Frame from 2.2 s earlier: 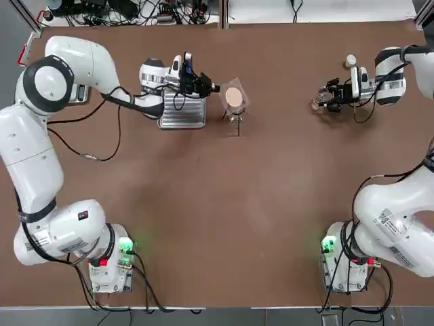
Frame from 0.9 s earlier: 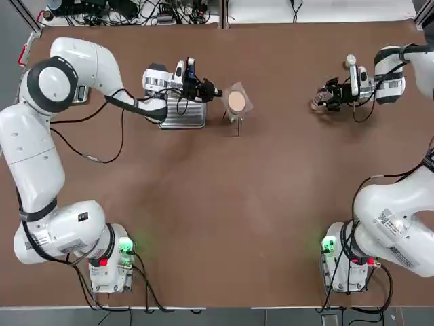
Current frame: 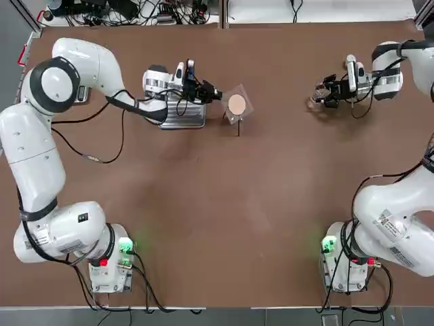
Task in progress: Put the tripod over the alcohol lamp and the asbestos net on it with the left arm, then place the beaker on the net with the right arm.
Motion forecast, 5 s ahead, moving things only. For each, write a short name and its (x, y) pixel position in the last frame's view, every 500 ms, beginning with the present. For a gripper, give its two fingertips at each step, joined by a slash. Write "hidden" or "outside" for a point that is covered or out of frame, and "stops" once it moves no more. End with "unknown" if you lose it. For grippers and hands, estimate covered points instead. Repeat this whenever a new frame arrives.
small glass beaker: (317, 97) (316, 95) (316, 93) (307, 81) (291, 73) (272, 69) (254, 70) (243, 79) (241, 86) (239, 95) (237, 99)
left gripper: (222, 94)/(221, 98) (219, 90)/(217, 97) (215, 86)/(213, 95) (191, 74)/(187, 84) (163, 61)/(154, 71) (134, 49)/(120, 59) (117, 41)/(100, 51) outside outside outside outside
right gripper: (315, 87)/(315, 101) (314, 86)/(313, 99) (313, 84)/(312, 98) (304, 74)/(302, 88) (288, 67)/(286, 80) (268, 62)/(267, 75) (251, 64)/(249, 76) (241, 73)/(239, 86) (238, 80)/(236, 93) (237, 89)/(234, 102) (235, 94)/(232, 107)

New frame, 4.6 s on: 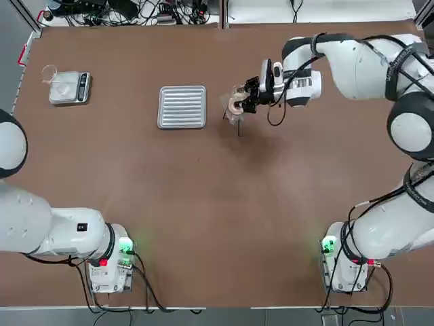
right gripper: (237, 90)/(234, 104) (234, 94)/(231, 107) (233, 93)/(231, 106) (234, 93)/(231, 106) (234, 93)/(231, 107) (236, 92)/(233, 107) (239, 90)/(235, 108) (242, 87)/(237, 107) (251, 81)/(247, 101) (264, 72)/(260, 92) (281, 50)/(277, 71)

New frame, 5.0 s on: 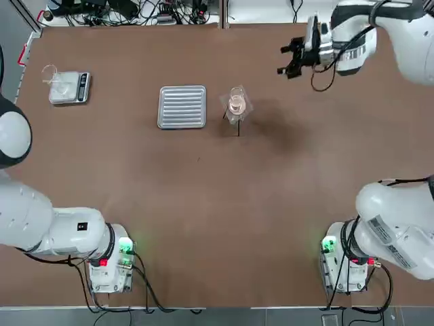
right gripper: (281, 50)/(277, 71) (292, 33)/(286, 53) (302, 16)/(295, 35) (302, 3)/(295, 17) (304, 0)/(298, 5) outside outside outside outside outside (374, 7)/(347, 8)

